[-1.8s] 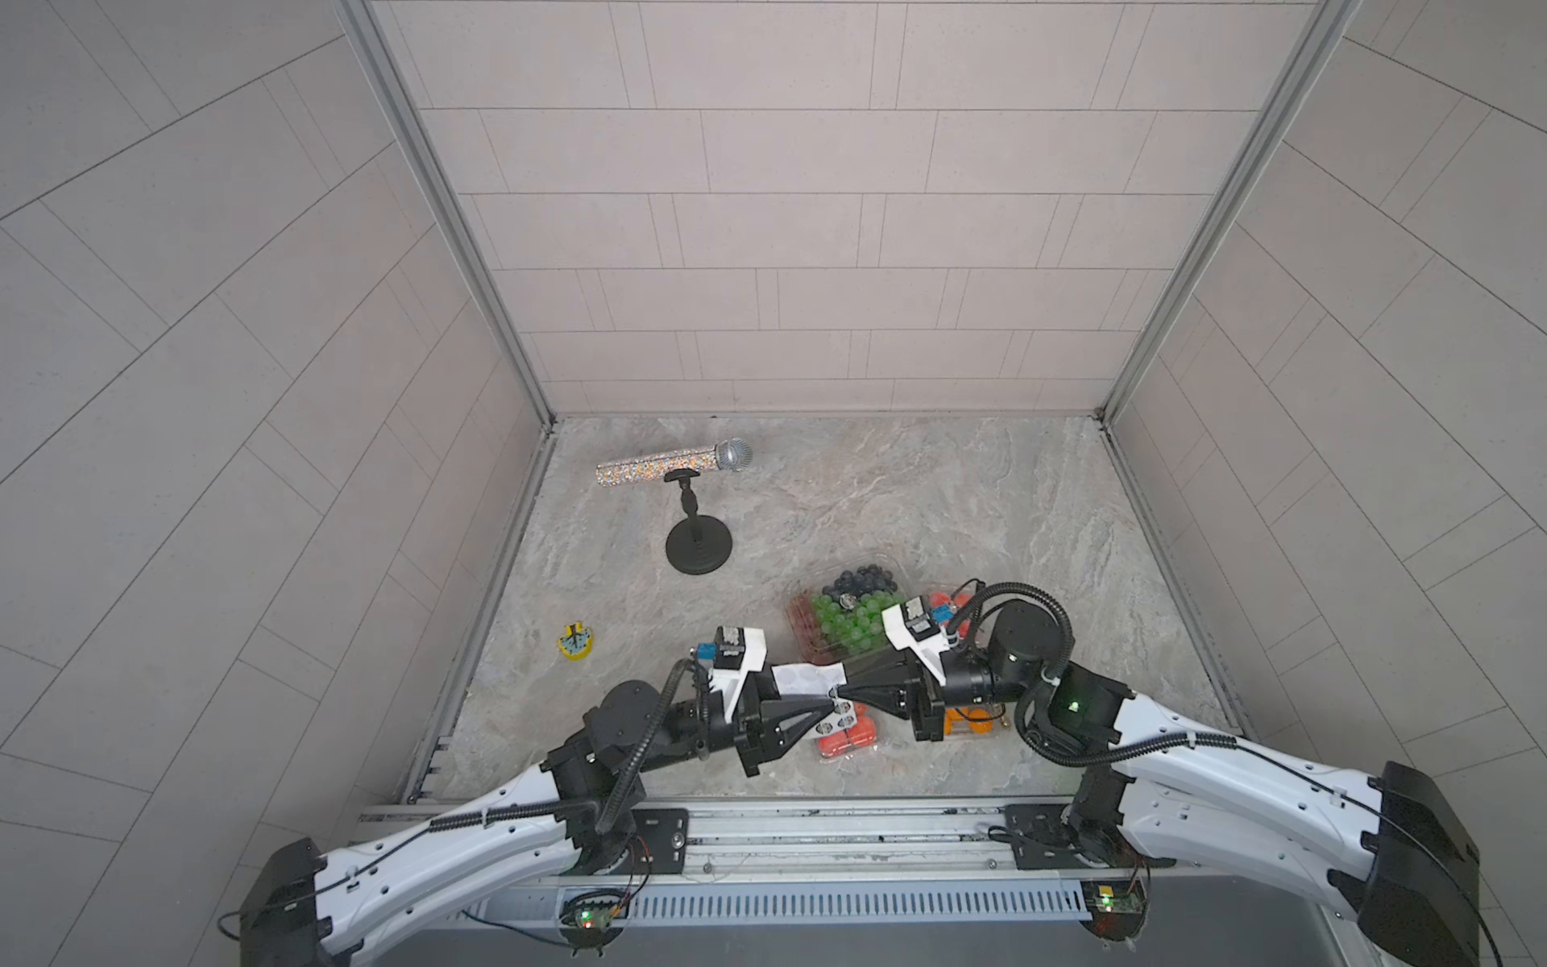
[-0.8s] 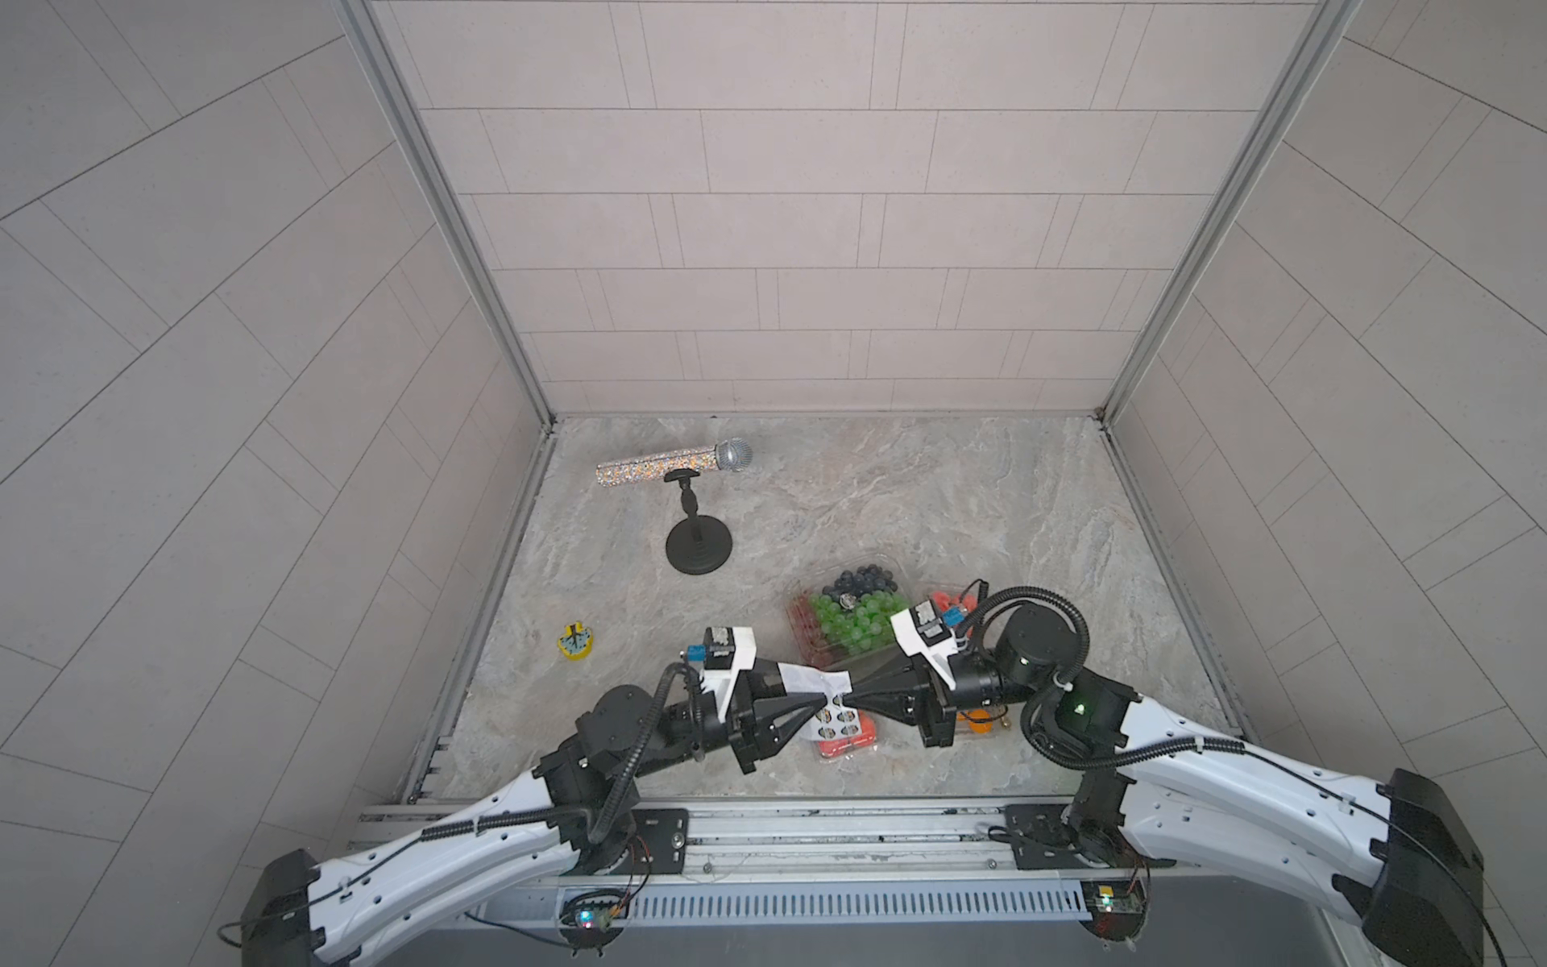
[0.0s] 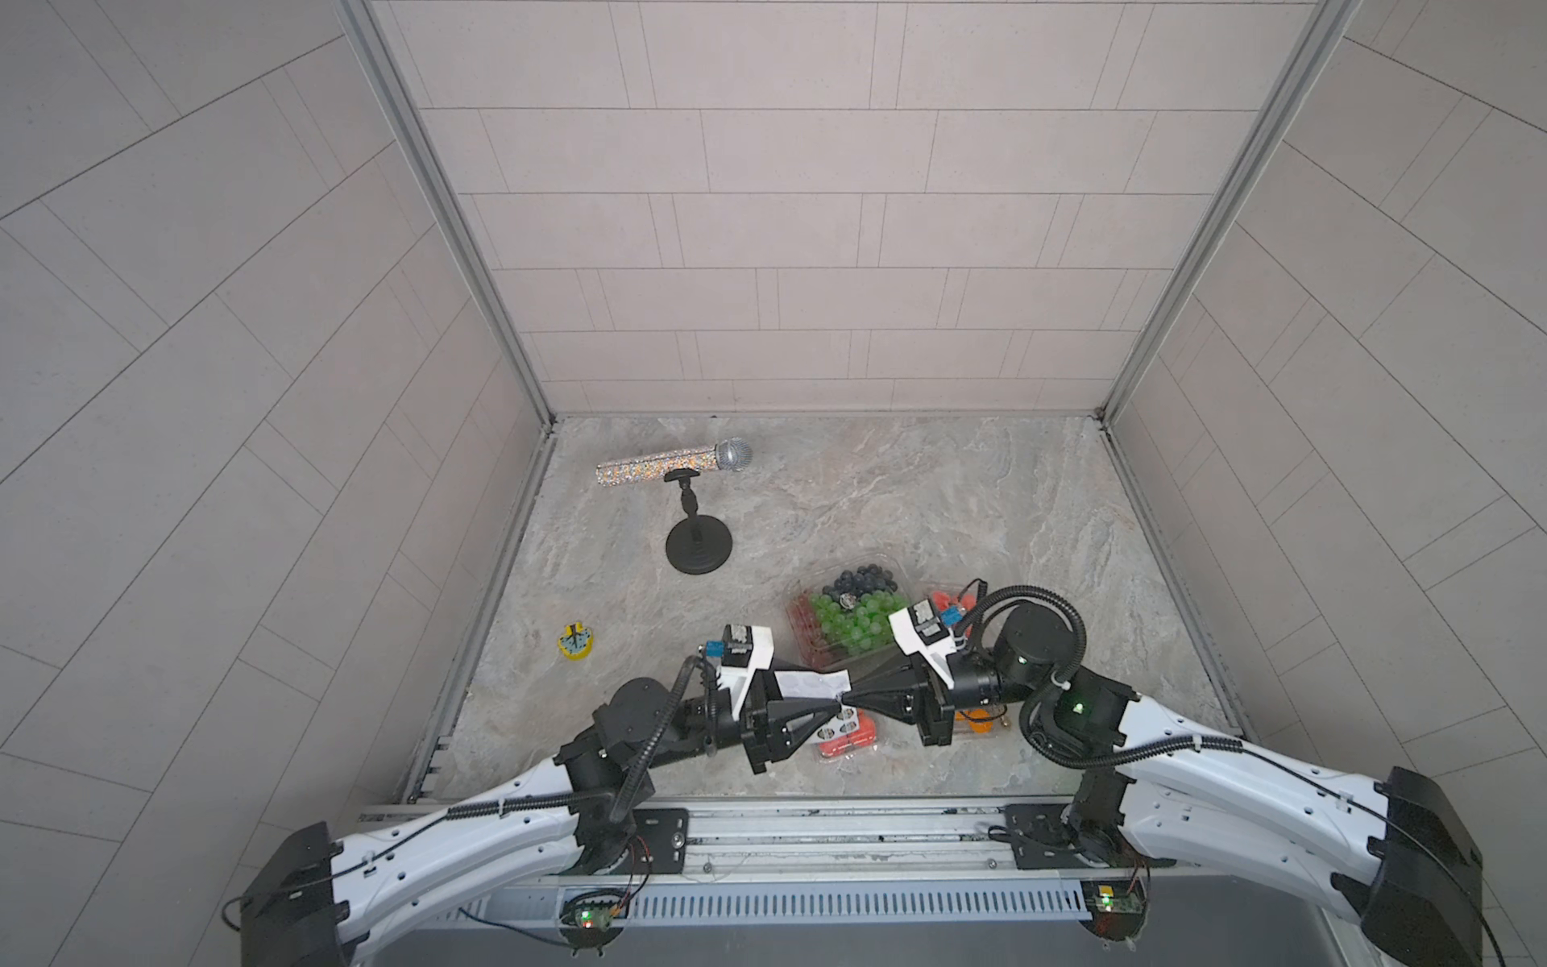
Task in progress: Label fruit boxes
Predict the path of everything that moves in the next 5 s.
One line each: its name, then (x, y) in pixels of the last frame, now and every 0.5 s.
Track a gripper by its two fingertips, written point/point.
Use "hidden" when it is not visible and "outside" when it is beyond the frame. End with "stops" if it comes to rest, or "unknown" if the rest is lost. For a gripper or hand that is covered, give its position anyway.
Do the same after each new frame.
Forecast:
white sticker sheet: (815, 703) (817, 706) (819, 708) (819, 710) (819, 713) (817, 713) (798, 679) (790, 662) stops
left gripper: (841, 701)/(839, 708) (836, 688)/(838, 711) (830, 675)/(837, 713) (827, 686)/(830, 711) (824, 703)/(822, 708) (828, 703)/(826, 708) (807, 665)/(805, 672) stops
right gripper: (841, 696)/(841, 701) (842, 697)/(842, 703) (843, 698)/(843, 705) (842, 700)/(842, 706) (841, 701)/(841, 706) (839, 699)/(839, 706) (887, 629)/(865, 670) (824, 665)/(817, 677) (803, 650)/(798, 660) (812, 632)/(809, 643) (830, 633)/(824, 646)

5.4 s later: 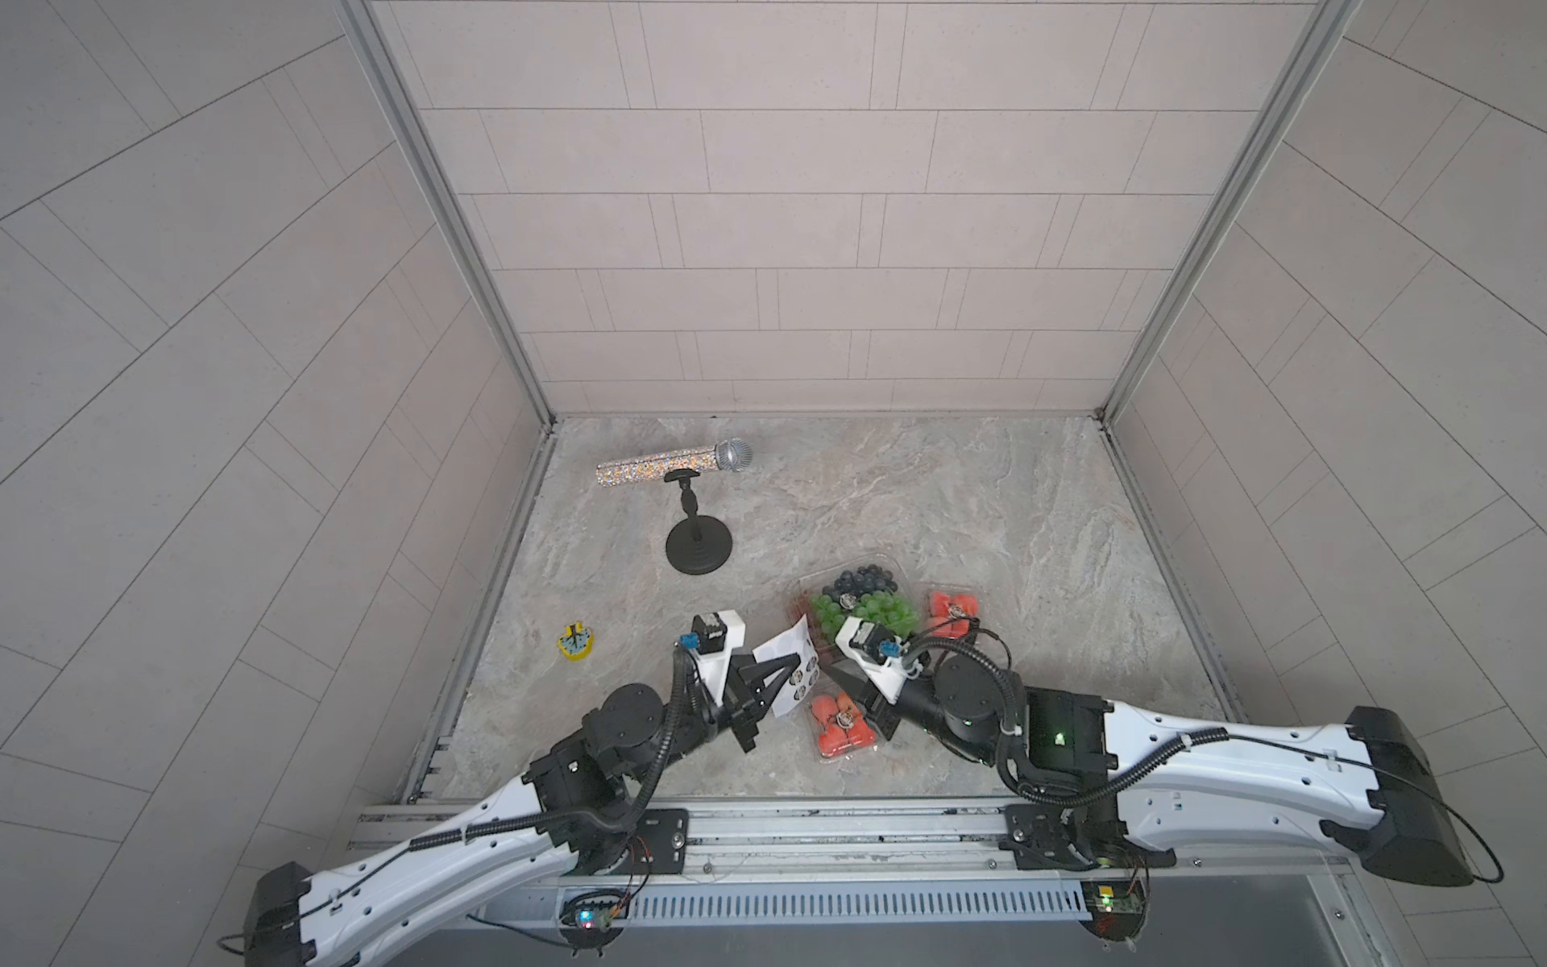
white sticker sheet: (788, 665) (787, 666) (786, 667) (771, 679) (753, 694) stops
clear box of oranges: hidden hidden hidden hidden (960, 706) (959, 706) (959, 706) (958, 706) (949, 707) (932, 710) (916, 713)
left gripper: (800, 653)/(798, 660) (801, 655)/(799, 662) (802, 657)/(800, 664) (784, 665)/(784, 672) (759, 676)/(762, 683) (737, 692)/(744, 697) stops
right gripper: (836, 650)/(822, 667) (826, 646)/(817, 660) (817, 642)/(813, 652) (861, 649)/(855, 667) (919, 659)/(907, 685) (947, 663)/(930, 689) (943, 666)/(927, 691) (939, 668)/(925, 693) (941, 674)/(936, 706) (938, 681)/(933, 713) (928, 689)/(923, 718)

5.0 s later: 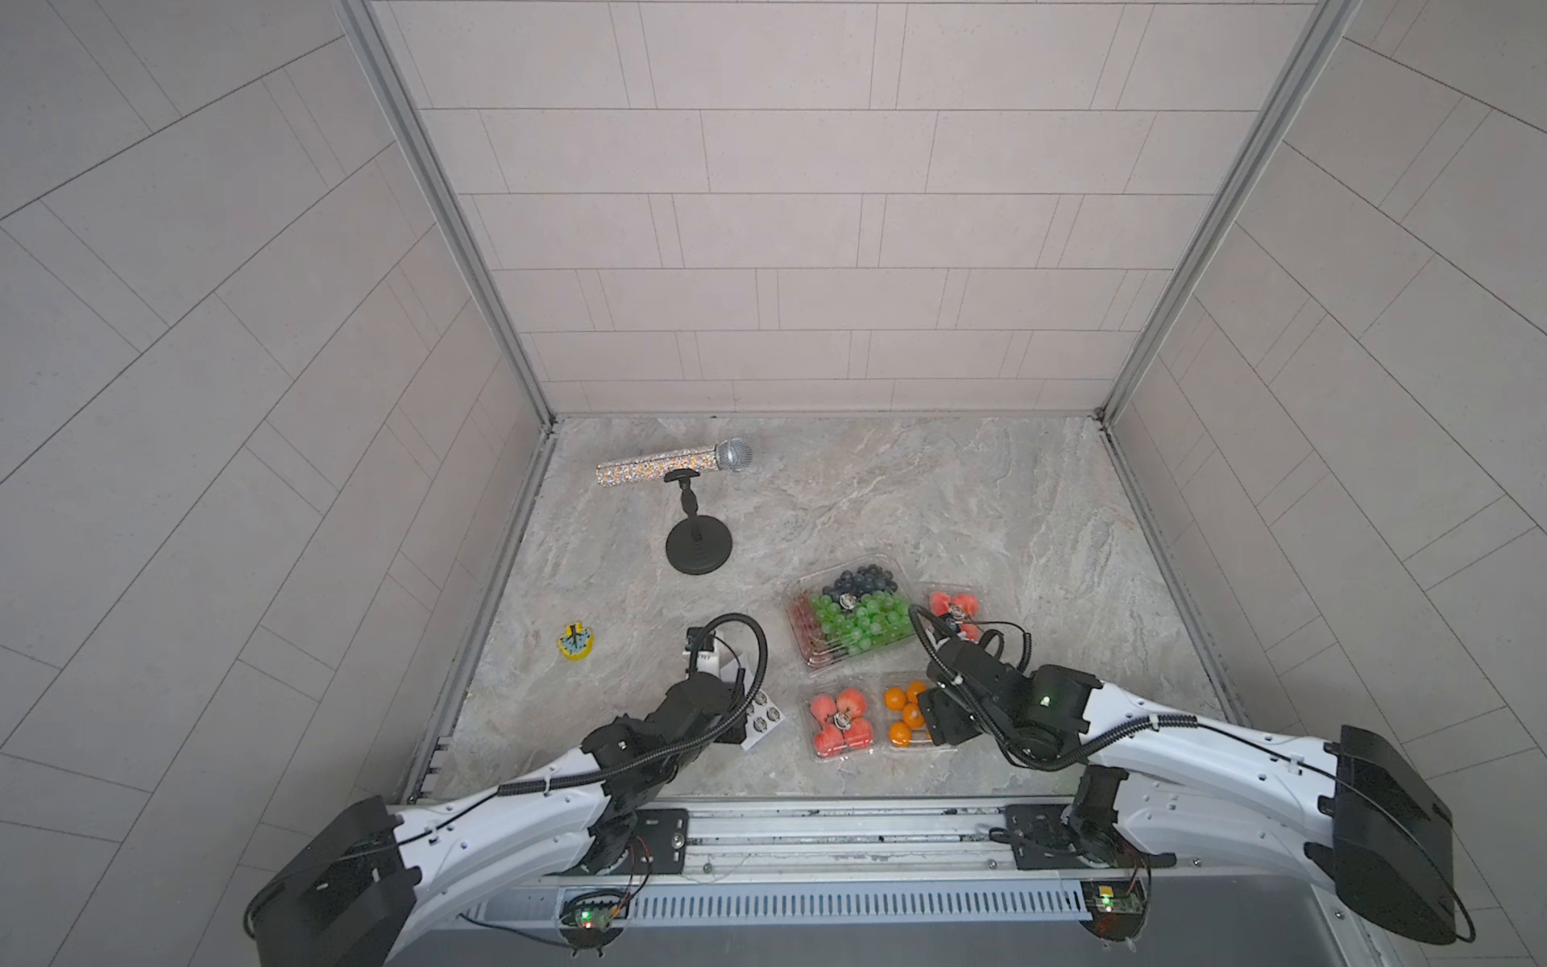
clear box of red fruit: (841, 720) (831, 724) (820, 727) (806, 732) stops
clear box of oranges: (916, 713) (904, 717) (896, 718) stops
left gripper: (735, 699)/(745, 703) (735, 699)/(745, 703) (719, 692)/(749, 699) (685, 680)/(749, 687) (693, 669)/(769, 682) (772, 672)/(823, 700) (822, 689)/(857, 721) (846, 693)/(872, 719) (855, 696)/(885, 712) (846, 692)/(871, 716) (816, 682)/(844, 703)
right gripper: (928, 689)/(923, 718) (918, 694)/(918, 727) (907, 697)/(911, 730) (895, 699)/(904, 732) (887, 701)/(899, 733) (887, 701)/(899, 733) (888, 701)/(900, 733) (889, 701)/(900, 732) (889, 701)/(898, 730) (901, 701)/(908, 730) (908, 699)/(918, 716)

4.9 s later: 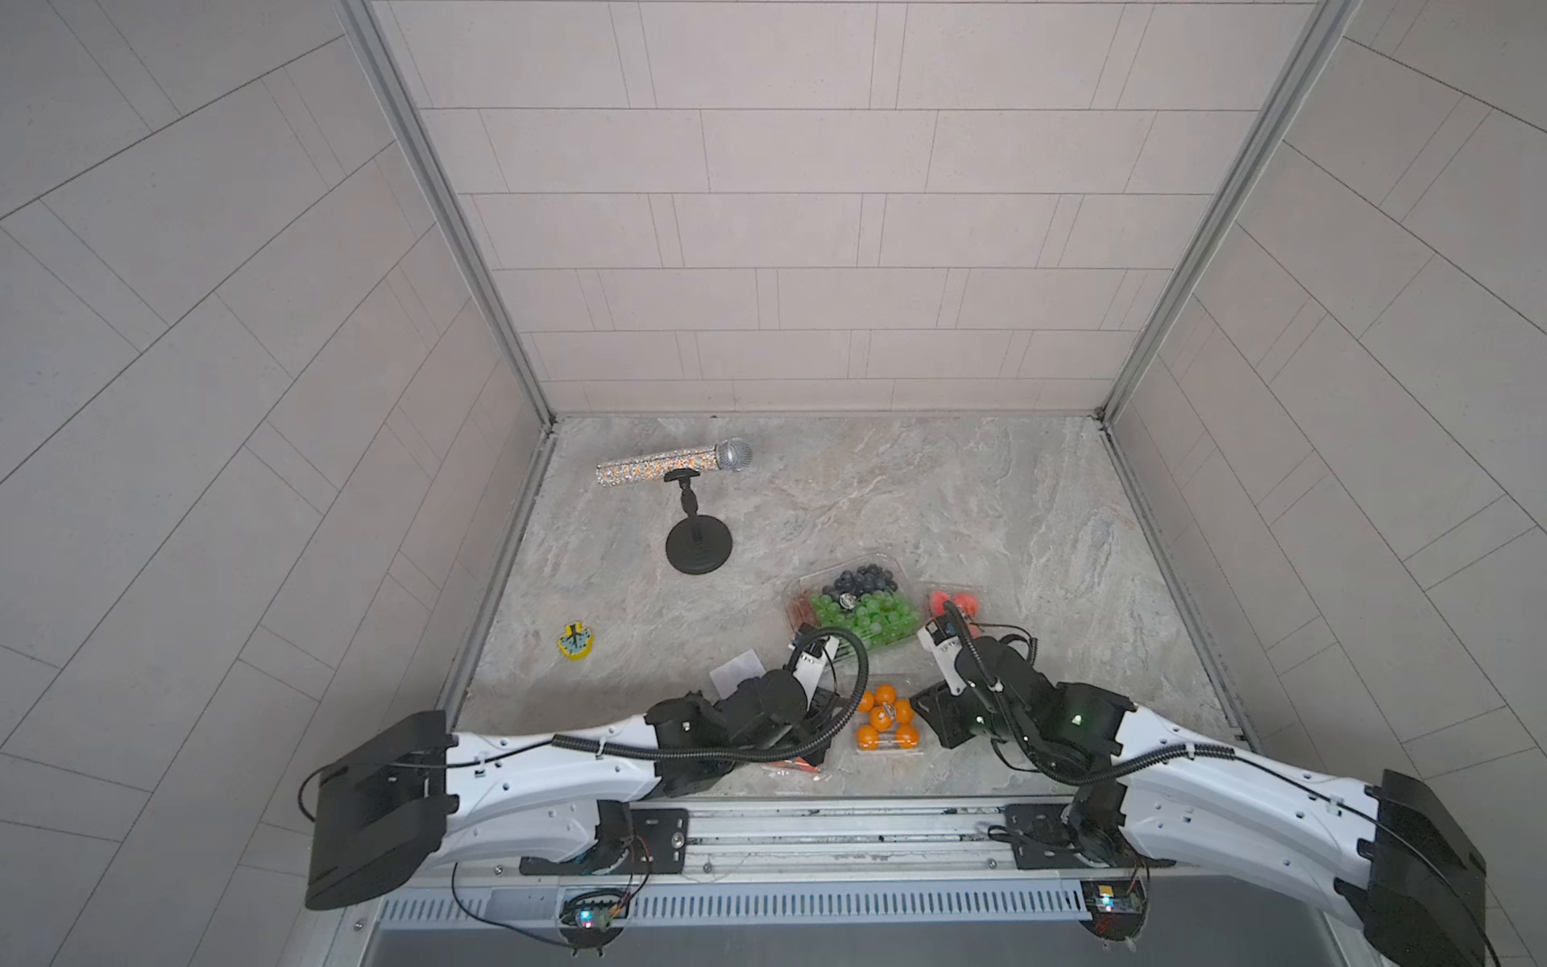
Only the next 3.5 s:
left gripper: (815, 679)/(844, 701) (830, 692)/(849, 711) (839, 696)/(853, 713) (756, 650)/(794, 656) (589, 558)/(674, 544) (573, 586)/(669, 572) (580, 567)/(667, 558) (580, 558)/(667, 549)
right gripper: (911, 699)/(921, 716) (891, 702)/(900, 717) (882, 705)/(890, 717) (909, 646)/(915, 665) (964, 534)/(975, 564) (993, 563)/(1084, 569) (991, 565)/(1093, 577) (998, 551)/(1100, 566)

